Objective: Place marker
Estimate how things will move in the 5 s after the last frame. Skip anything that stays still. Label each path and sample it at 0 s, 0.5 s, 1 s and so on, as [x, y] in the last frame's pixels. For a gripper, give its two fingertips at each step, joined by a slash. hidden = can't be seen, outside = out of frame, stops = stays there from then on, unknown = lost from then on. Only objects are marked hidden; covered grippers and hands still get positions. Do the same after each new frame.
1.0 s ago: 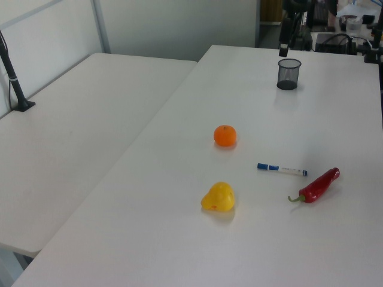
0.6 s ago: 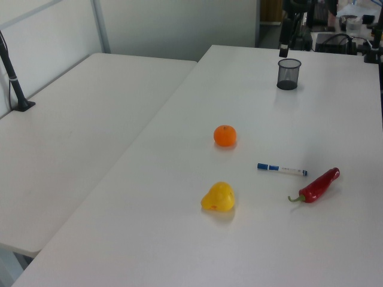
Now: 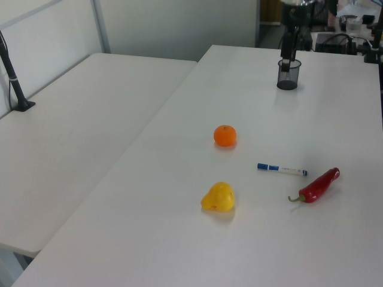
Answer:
blue and white marker: [282, 170] [282, 170] [282, 170] [282, 170] [282, 170] [281, 170] [277, 160] [272, 122] [284, 85] [295, 56] [291, 34]
gripper: [290, 62]/[284, 72] [288, 105]/[285, 120] [275, 145]/[271, 164] [273, 155]/[269, 173] [271, 162]/[268, 175] [267, 169]/[266, 172] [263, 158]/[262, 162] [257, 120]/[255, 123] [277, 76]/[275, 78] [283, 53]/[281, 55] [279, 27]/[277, 28]

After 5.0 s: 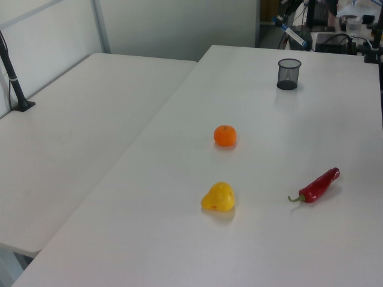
blue and white marker: [290, 32] [284, 32] [287, 44] [287, 53] [287, 60] [287, 68] stops
gripper: [279, 25]/[277, 26] [276, 22]/[274, 23] [282, 31]/[279, 32] [281, 44]/[278, 46] [283, 45]/[276, 49] [288, 41]/[273, 49] [309, 23]/[293, 30] [319, 13]/[304, 19] [303, 24]/[288, 31] [293, 39]/[287, 49] [293, 39]/[290, 49]

